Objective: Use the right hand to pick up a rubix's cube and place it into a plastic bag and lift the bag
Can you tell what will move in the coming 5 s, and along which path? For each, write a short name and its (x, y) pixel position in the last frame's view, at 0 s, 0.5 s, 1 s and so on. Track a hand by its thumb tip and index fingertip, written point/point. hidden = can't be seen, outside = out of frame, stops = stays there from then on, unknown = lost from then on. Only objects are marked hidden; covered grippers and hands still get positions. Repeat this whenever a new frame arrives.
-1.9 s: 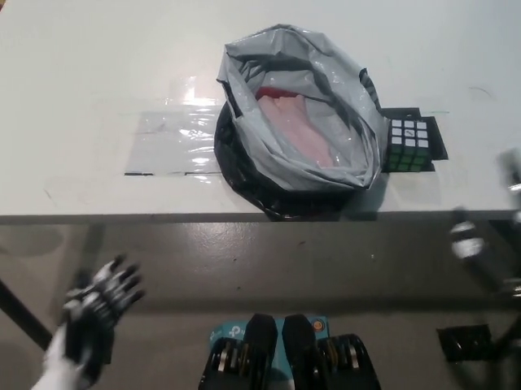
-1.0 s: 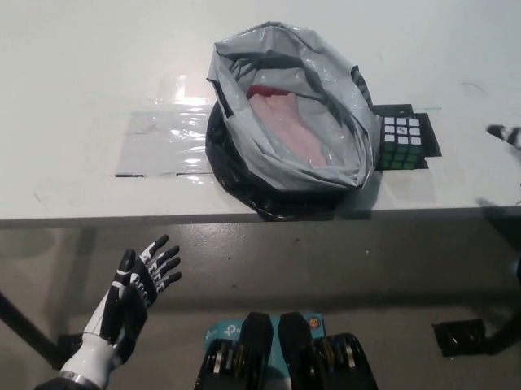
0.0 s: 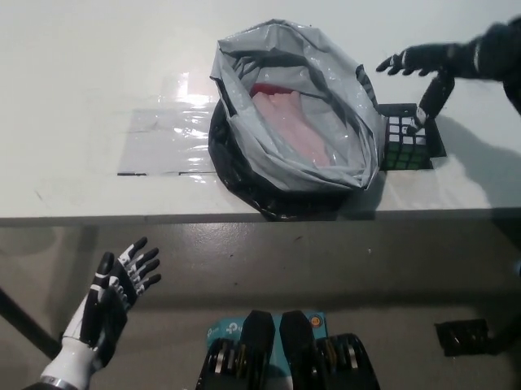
left robot hand: (109, 254)/(145, 240) (102, 253)/(138, 236) (102, 252)/(138, 236) (101, 251)/(137, 234) (101, 250)/(136, 232) (127, 253)/(135, 230) (142, 261)/(134, 229) (137, 254)/(130, 227) (132, 254)/(126, 227) stops
right robot hand: (409, 132)/(378, 70) (418, 139)/(381, 84) (419, 161)/(381, 110) (419, 163)/(385, 109) (419, 163)/(386, 109) (405, 164)/(380, 108) (389, 164)/(377, 110) (392, 167)/(380, 115) (395, 165)/(380, 115) (398, 163)/(381, 114) (394, 153)/(385, 113)

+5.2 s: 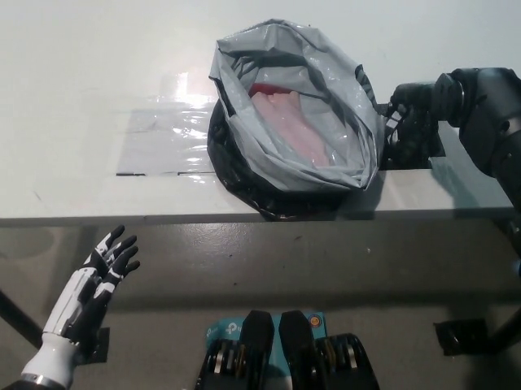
Rubik's cube: (405, 133) (397, 98) (402, 48) hidden hidden (276, 25) (290, 84) (290, 119) stops
left robot hand: (127, 255)/(123, 227) (120, 254)/(116, 226) (117, 256)/(113, 228) (116, 262)/(112, 235) stops
right robot hand: (391, 148)/(388, 113) (382, 113)/(383, 82) (390, 54)/(399, 22) outside outside (270, 31)/(278, 5) (284, 82)/(284, 28) (291, 102)/(288, 42) (300, 97)/(305, 22) (316, 61)/(333, 4) (304, 88)/(320, 0)

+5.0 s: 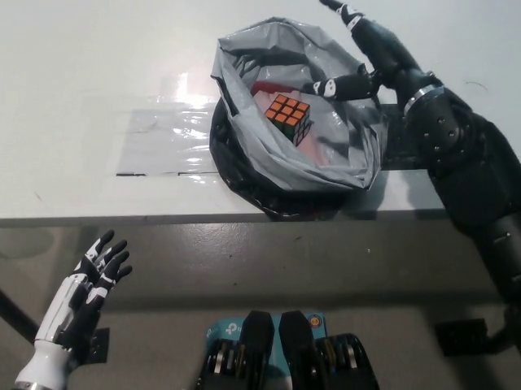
Rubik's cube: (287, 119) (287, 119) (308, 110) (310, 111) (310, 111) (310, 111) (310, 111) (310, 112) (318, 115) (336, 121) (341, 124)
grey and black plastic bag: (297, 120) (296, 120) (322, 108) (321, 110) (321, 110) (322, 110) (323, 110) (324, 111) (327, 111) (338, 98) (344, 87)
right robot hand: (304, 88)/(320, 0) (300, 136)/(310, 58) (344, 121)/(345, 55) (326, 79)/(326, 2) (330, 69)/(338, 2) (359, 89)/(364, 11) (363, 101)/(368, 24) (366, 112)/(373, 52) (387, 74)/(391, 49) (387, 25)/(400, 12) (386, 2)/(401, 0)

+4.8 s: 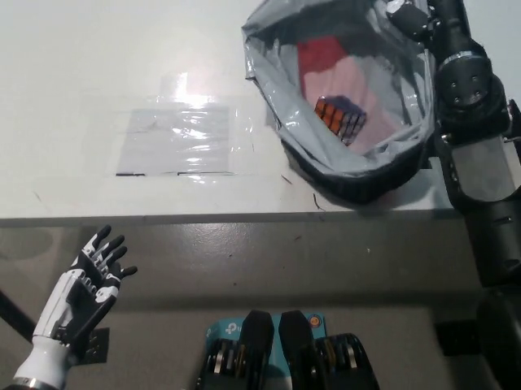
Rubik's cube: (340, 121) (342, 127) hidden (284, 94) hidden hidden hidden (260, 113) hidden hidden hidden
grey and black plastic bag: (342, 89) (347, 84) (326, 52) (297, 39) (279, 25) (245, 5) (238, 48) (261, 75) (292, 87) (306, 88) (307, 88)
left robot hand: (116, 265)/(109, 227) (116, 265)/(109, 228) (116, 265)/(109, 228) (116, 266)/(109, 228) (116, 266)/(110, 228) (117, 261)/(111, 224) (120, 254)/(115, 215) (124, 248)/(120, 209) (127, 246)/(123, 207) stops
right robot hand: (386, 2)/(401, 0) outside outside outside outside outside outside (312, 0)/(323, 0) (318, 43)/(338, 5) (363, 44)/(382, 1) outside

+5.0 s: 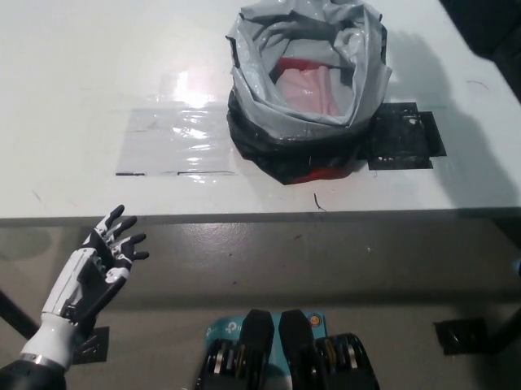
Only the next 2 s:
left robot hand: (129, 243)/(123, 207) (89, 227)/(123, 205) (93, 223)/(126, 205) (97, 202)/(131, 184) (103, 195)/(136, 176)
right robot hand: outside outside (361, 151)/(372, 52) (341, 268)/(359, 173) (336, 263)/(364, 171)

